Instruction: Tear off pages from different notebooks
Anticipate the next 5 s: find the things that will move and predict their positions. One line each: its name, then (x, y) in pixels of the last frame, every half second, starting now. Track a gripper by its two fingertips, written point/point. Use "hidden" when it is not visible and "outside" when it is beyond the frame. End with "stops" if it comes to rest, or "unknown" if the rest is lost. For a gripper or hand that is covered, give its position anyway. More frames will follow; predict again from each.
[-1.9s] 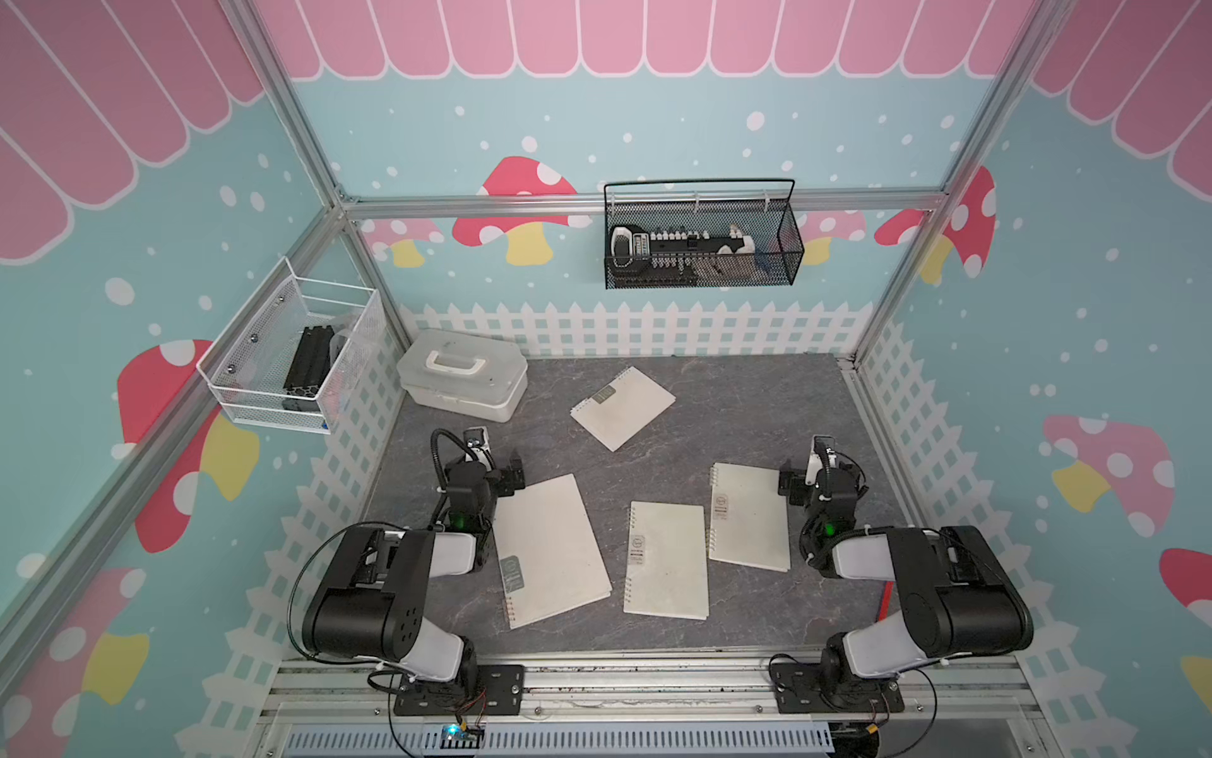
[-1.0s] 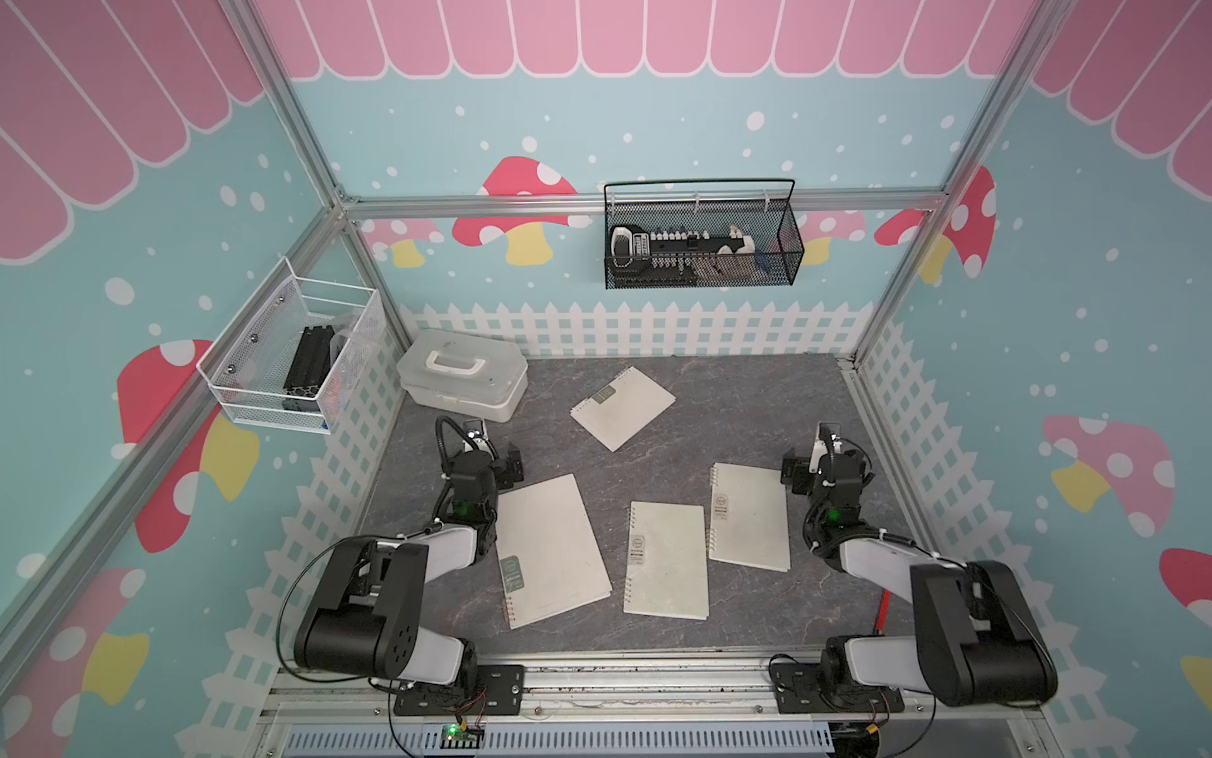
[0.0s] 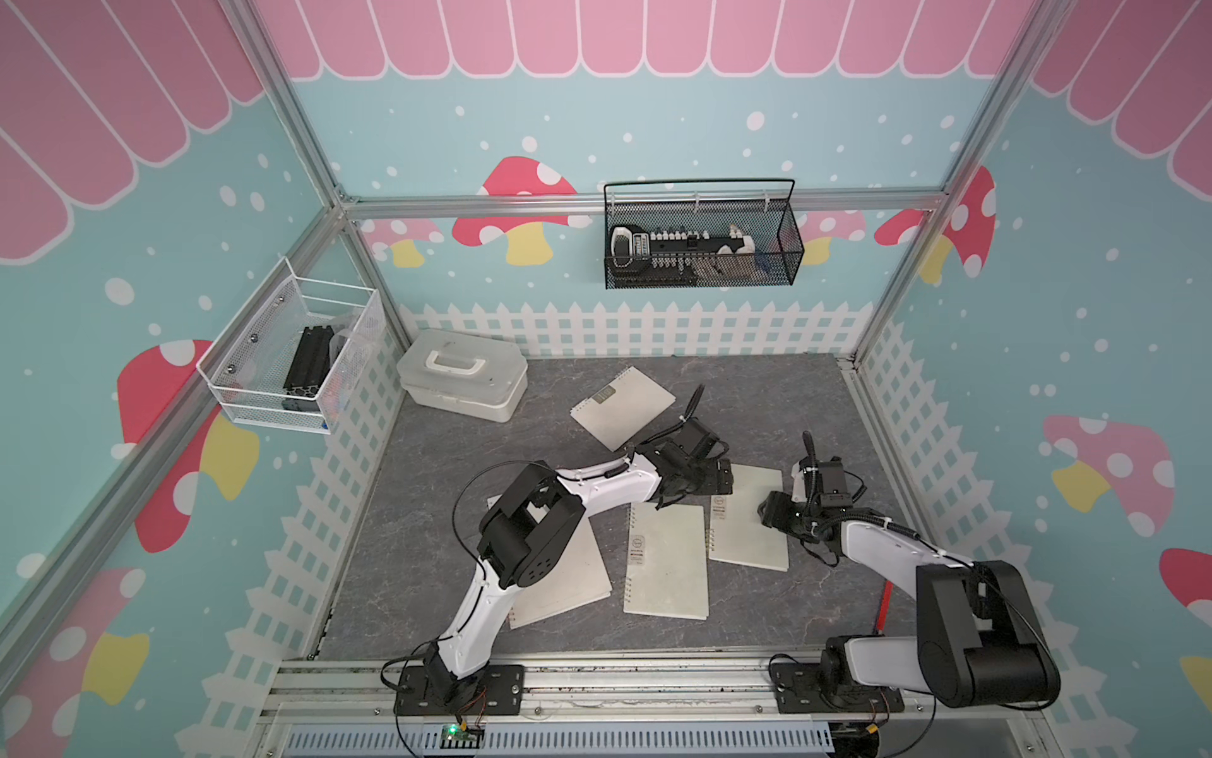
pale green spiral notebook: (748, 515) (739, 505) (736, 501) (739, 502) (742, 504) (739, 504) (735, 504) (725, 506) (708, 508) stops
robot's left gripper: (692, 482)/(733, 479) (710, 469)/(747, 465) (701, 468)/(740, 461) (706, 475)/(744, 466) (703, 480)/(740, 470) (685, 471)/(720, 459) (677, 451)/(706, 434) (674, 453)/(694, 438) (652, 470)/(670, 459) (646, 468)/(660, 461) (647, 462)/(656, 458)
robot's right gripper: (759, 509)/(782, 519) (759, 499)/(774, 506) (754, 483)/(768, 489) (757, 484)/(774, 491) (758, 485)/(773, 490) (743, 478)/(758, 482) (688, 477)/(705, 477) (674, 480)/(695, 476) (741, 481)/(771, 485) (734, 476)/(759, 480) (727, 476)/(748, 481)

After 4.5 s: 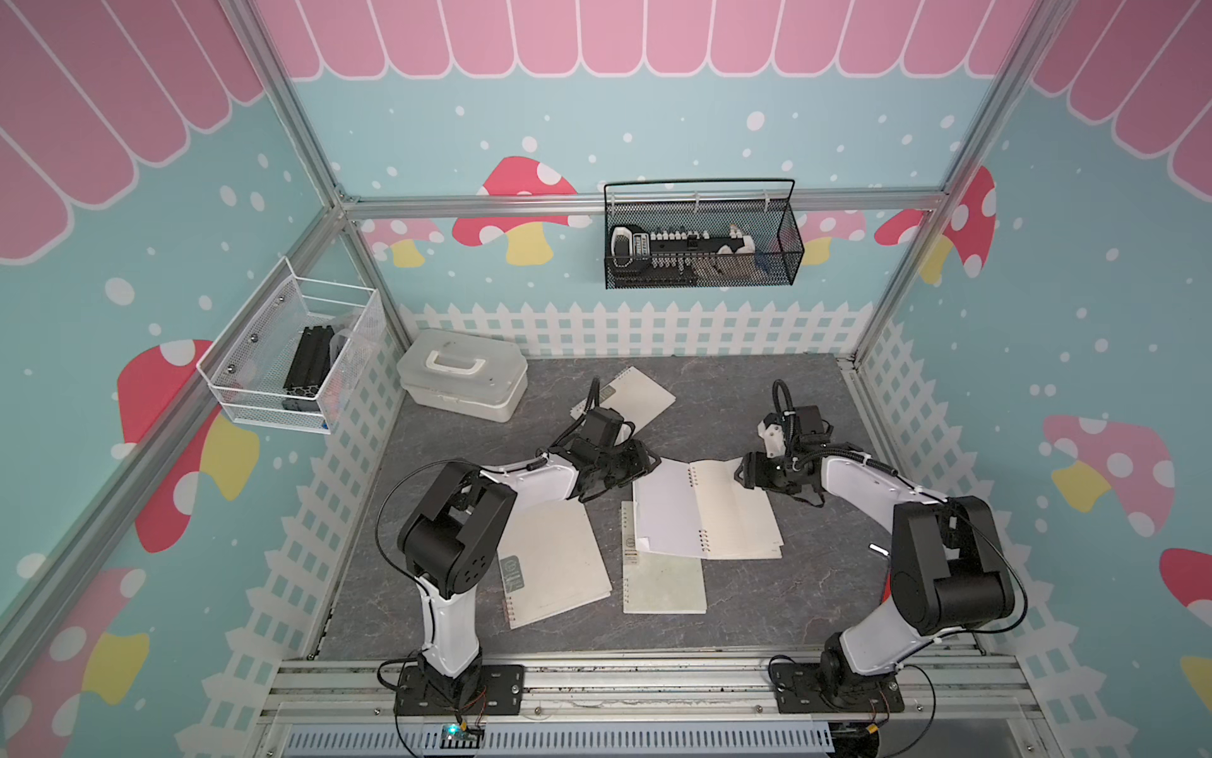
white perforated page: (735, 506) (735, 505) (735, 505) (736, 503) (733, 506) (717, 520) (702, 532) (714, 524) (724, 526) (725, 502) (731, 485)
robot's left gripper: (646, 468)/(660, 461) (647, 462)/(656, 458) (652, 453)/(655, 452) (658, 442)/(659, 442) (650, 444)/(651, 444) (644, 439)/(645, 438) (644, 436)/(645, 435) (641, 441)/(642, 439) (644, 457)/(655, 447) (651, 450)/(651, 449) (657, 431)/(664, 425)
robot's right gripper: (734, 476)/(759, 480) (727, 476)/(748, 481) (732, 475)/(746, 478) (716, 472)/(717, 472) (699, 474)/(700, 473) (691, 488)/(692, 487) (688, 497)/(689, 496) (694, 478)/(711, 471) (711, 493)/(730, 492) (731, 490)/(733, 490) (715, 449)/(716, 449)

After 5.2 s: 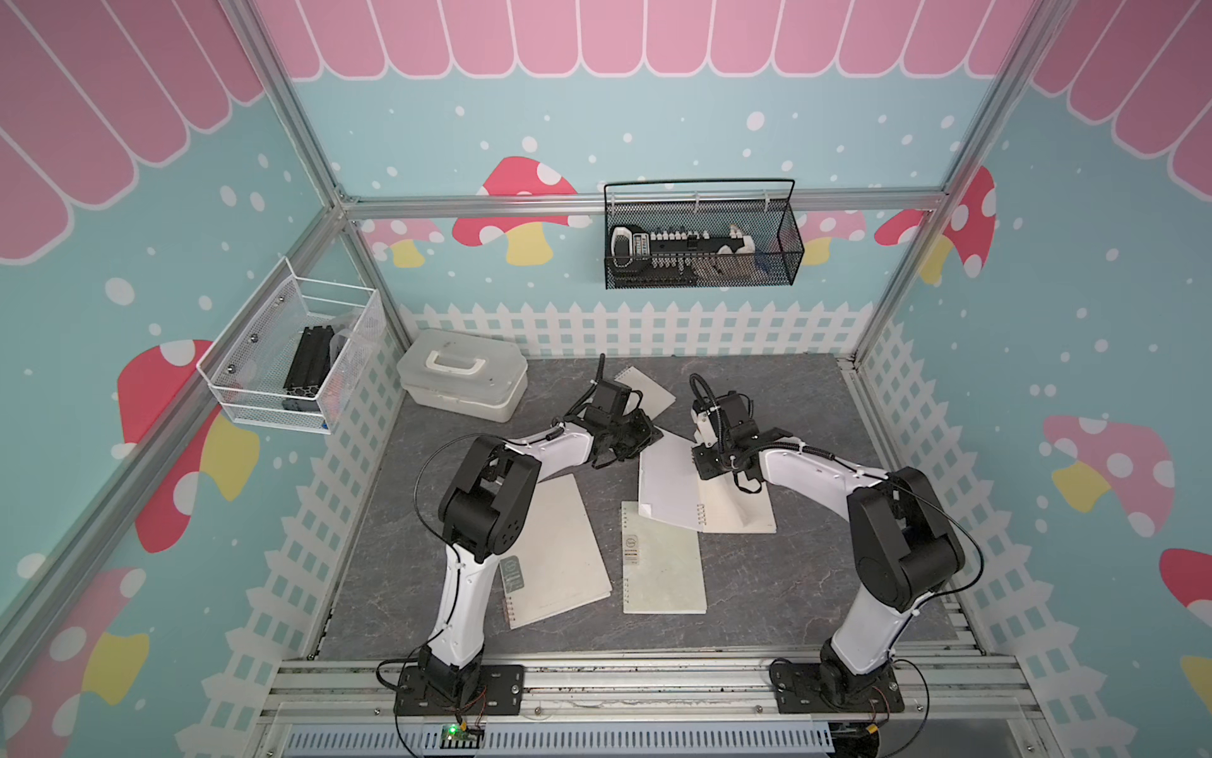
pale green spiral notebook: (705, 483) (701, 474) (697, 464) (692, 460) (691, 456) (700, 454) (716, 452) (724, 449) (732, 445) (738, 446) (747, 447)
white perforated page: (735, 483) (718, 508) (702, 532) (735, 536) (771, 548) (776, 545) (768, 552) (774, 562) (780, 572) stops
robot's left gripper: (658, 439)/(662, 435) (653, 439)/(654, 439) (644, 436)/(645, 435) (640, 426)/(641, 426) (638, 410)/(639, 409) (644, 406)/(648, 403) (699, 393)/(708, 387) (717, 407)/(718, 406) (688, 393)/(689, 392) (703, 389)/(704, 388) (690, 400)/(703, 392)
robot's right gripper: (703, 458)/(704, 458) (685, 475)/(686, 474) (666, 517)/(666, 515) (742, 496)/(743, 495) (785, 520)/(786, 521) (801, 507)/(833, 510) (759, 496)/(791, 501) (752, 496)/(788, 504) (730, 484)/(770, 487) (690, 484)/(732, 471) (712, 459)/(716, 459)

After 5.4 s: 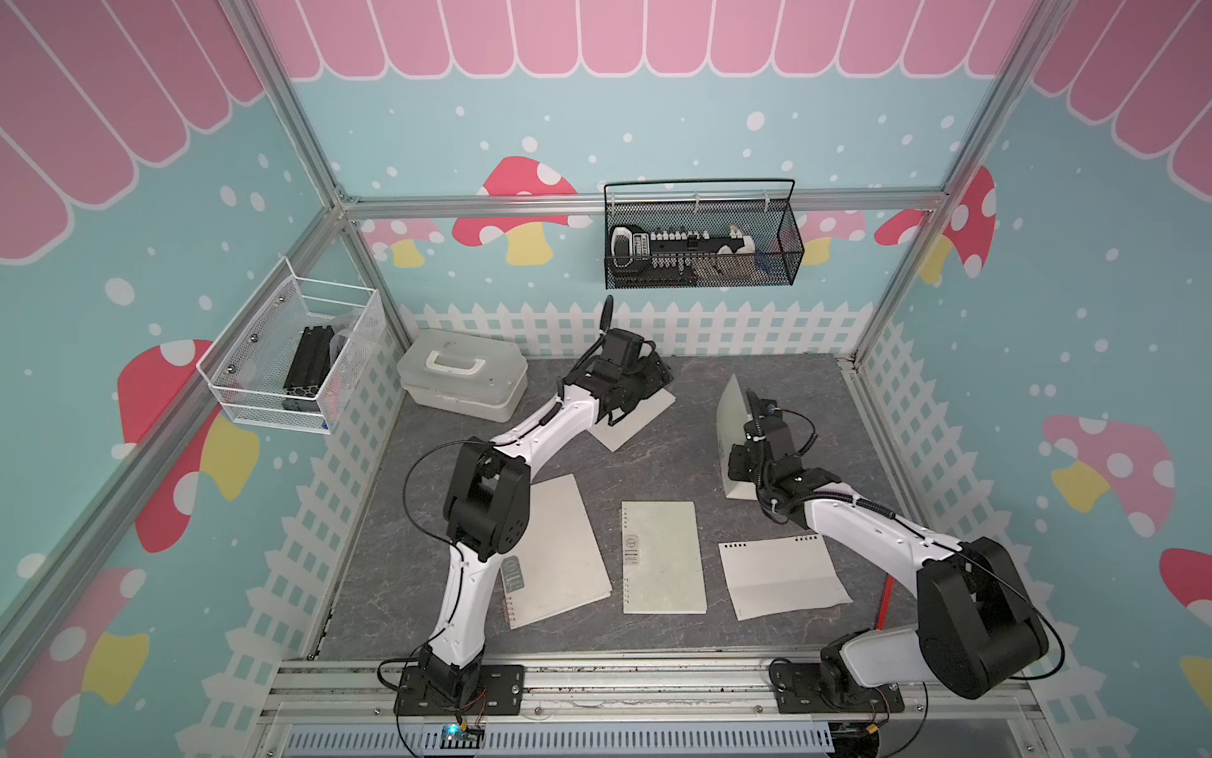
pale green spiral notebook: (756, 447) (761, 457) (765, 457) (776, 451) (775, 443) (776, 438) (781, 423) (788, 402) stops
small cream notebook with gray label: (623, 407) (623, 407) (623, 407) (623, 407) (623, 407) (623, 407) (623, 407) (623, 407) (626, 410) (633, 415) (655, 443)
robot's left gripper: (641, 391)/(669, 369) (580, 457)/(615, 438) (579, 489)/(616, 473) (582, 491)/(619, 475) (582, 489)/(619, 474) (578, 490)/(615, 474) (575, 495)/(613, 480) (581, 433)/(617, 421) (581, 393)/(614, 386) (597, 421)/(620, 415) (626, 463)/(648, 457)
robot's right gripper: (746, 451)/(748, 451) (754, 469)/(801, 475) (727, 466)/(751, 466) (746, 427)/(758, 429) (742, 425)/(764, 426) (727, 478)/(753, 480) (760, 435)/(784, 441) (698, 450)/(726, 455) (654, 437)/(678, 444) (644, 425)/(660, 432) (672, 449)/(688, 452)

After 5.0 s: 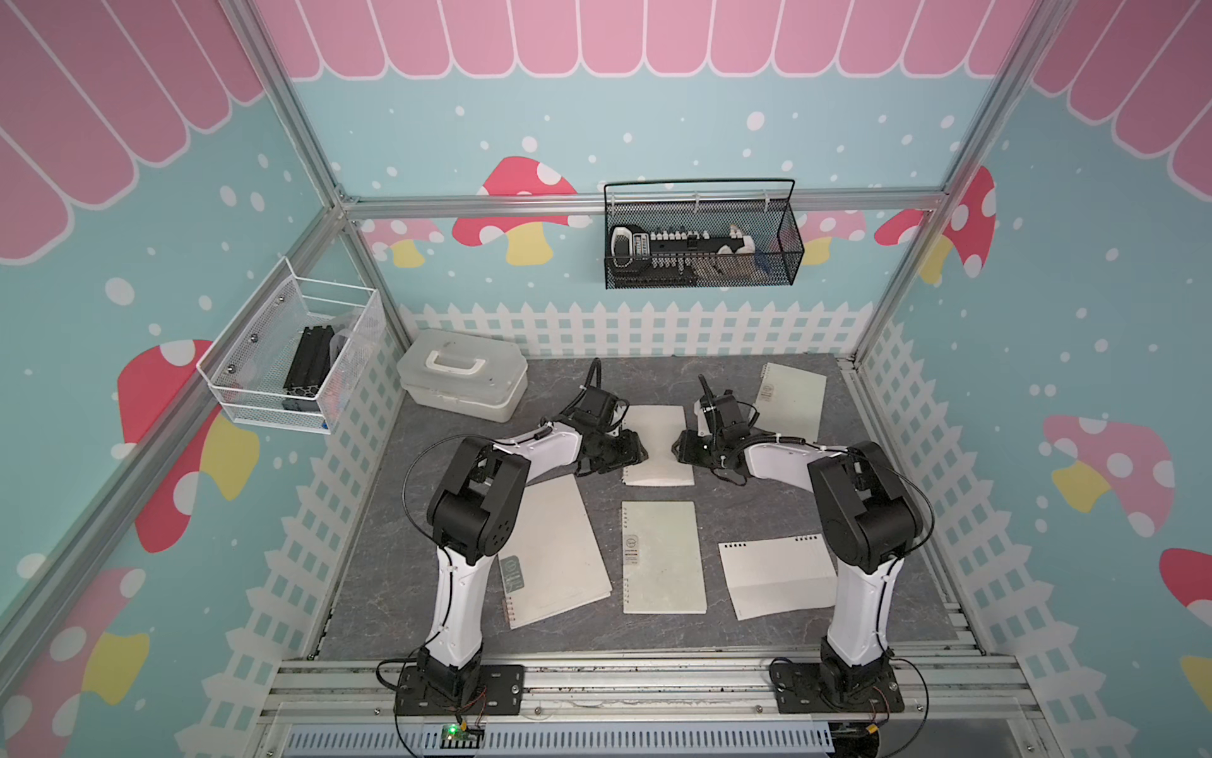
robot's left gripper: (626, 463)/(648, 457) (631, 464)/(655, 453) (626, 462)/(658, 447) (621, 460)/(653, 445) (616, 460)/(648, 443) (624, 462)/(648, 445) (597, 462)/(621, 437) (596, 420)/(613, 392) (597, 423)/(608, 406) (593, 428)/(603, 415) (594, 429)/(604, 417)
robot's right gripper: (672, 449)/(688, 452) (673, 454)/(691, 455) (669, 447)/(687, 447) (654, 438)/(669, 442) (651, 424)/(659, 434) (653, 421)/(656, 430) (662, 423)/(663, 423) (619, 442)/(632, 440) (645, 437)/(669, 435) (675, 443)/(700, 444) (670, 445)/(692, 446)

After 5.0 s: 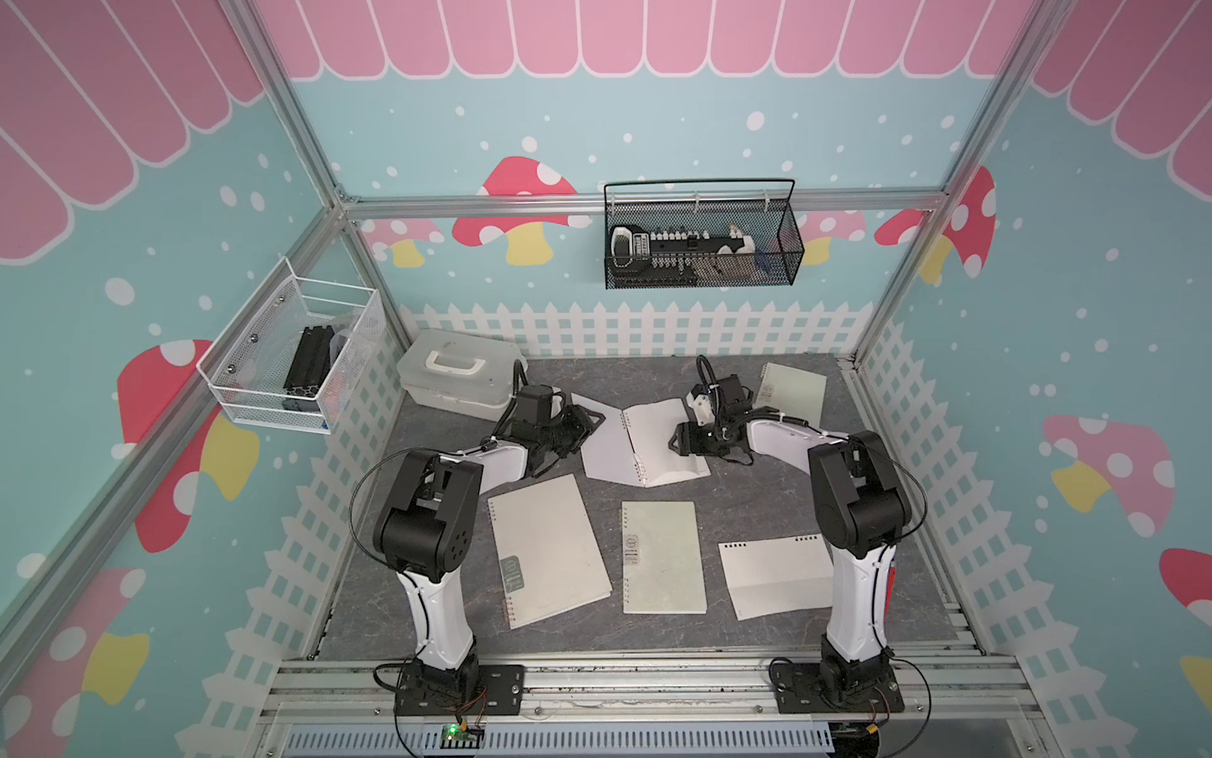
pale green spiral notebook: (663, 557) (663, 557) (663, 557) (663, 557) (662, 558) (658, 565) (648, 580) stops
robot's right gripper: (670, 445)/(692, 446) (656, 436)/(676, 441) (645, 420)/(662, 427) (658, 410)/(664, 411) (636, 445)/(637, 444) (628, 465)/(628, 464) (630, 465)/(631, 464) (633, 461)/(634, 460) (646, 428)/(665, 418) (667, 418)/(670, 417) (677, 419)/(678, 419)

